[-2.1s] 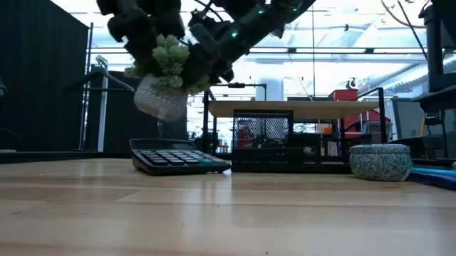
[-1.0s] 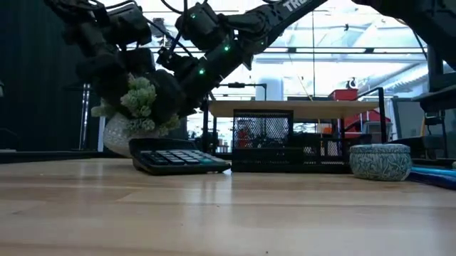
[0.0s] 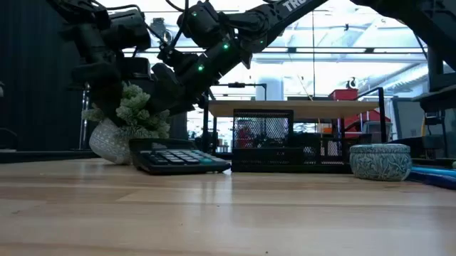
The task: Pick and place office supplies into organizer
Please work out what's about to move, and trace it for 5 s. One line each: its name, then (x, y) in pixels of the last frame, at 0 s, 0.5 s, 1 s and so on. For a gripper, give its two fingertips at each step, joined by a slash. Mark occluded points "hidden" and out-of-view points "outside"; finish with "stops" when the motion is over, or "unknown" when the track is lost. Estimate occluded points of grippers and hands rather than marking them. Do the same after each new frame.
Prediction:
left gripper: (121, 125)/(136, 119) (121, 125)/(136, 118) (122, 125)/(136, 118) (122, 124)/(135, 117) (121, 124)/(135, 117) (117, 116)/(131, 111) (116, 102)/(129, 99) (125, 90)/(134, 88) (131, 82)/(138, 81) stops
right gripper: (144, 112)/(152, 117) (143, 111)/(152, 116) (143, 110)/(151, 115) (142, 109)/(151, 114) (142, 109)/(151, 114) (142, 109)/(151, 114) (147, 104)/(157, 109) (161, 91)/(171, 96) (169, 99)/(178, 102) (165, 132)/(173, 131) (162, 152)/(174, 150)

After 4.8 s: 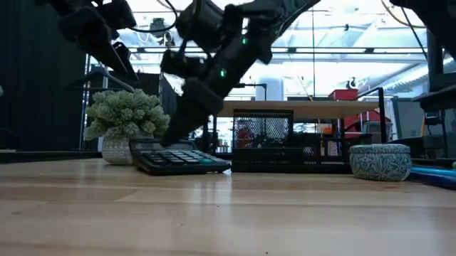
right gripper: (161, 146)/(170, 144) (166, 155)/(182, 152) (170, 152)/(189, 150) (164, 152)/(183, 151) (159, 157)/(174, 153) (166, 158)/(182, 152) (170, 116)/(186, 117) (211, 37)/(222, 38) (247, 4)/(252, 4) (256, 5)/(259, 8) outside

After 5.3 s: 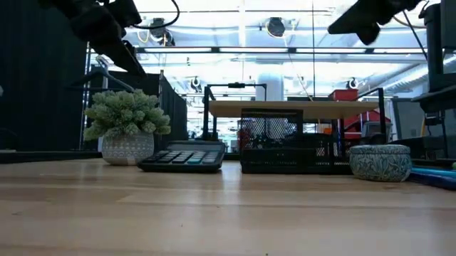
left gripper: (141, 77)/(146, 75) (142, 66)/(147, 63) (144, 55)/(148, 52) (143, 46)/(147, 43) (134, 44)/(139, 40) (131, 67)/(135, 63) (124, 86)/(127, 82) (120, 79)/(123, 75) (118, 66)/(121, 62) stops
right gripper: (328, 29)/(330, 33) (336, 46)/(338, 51) (344, 64)/(346, 68) (350, 78)/(352, 82) stops

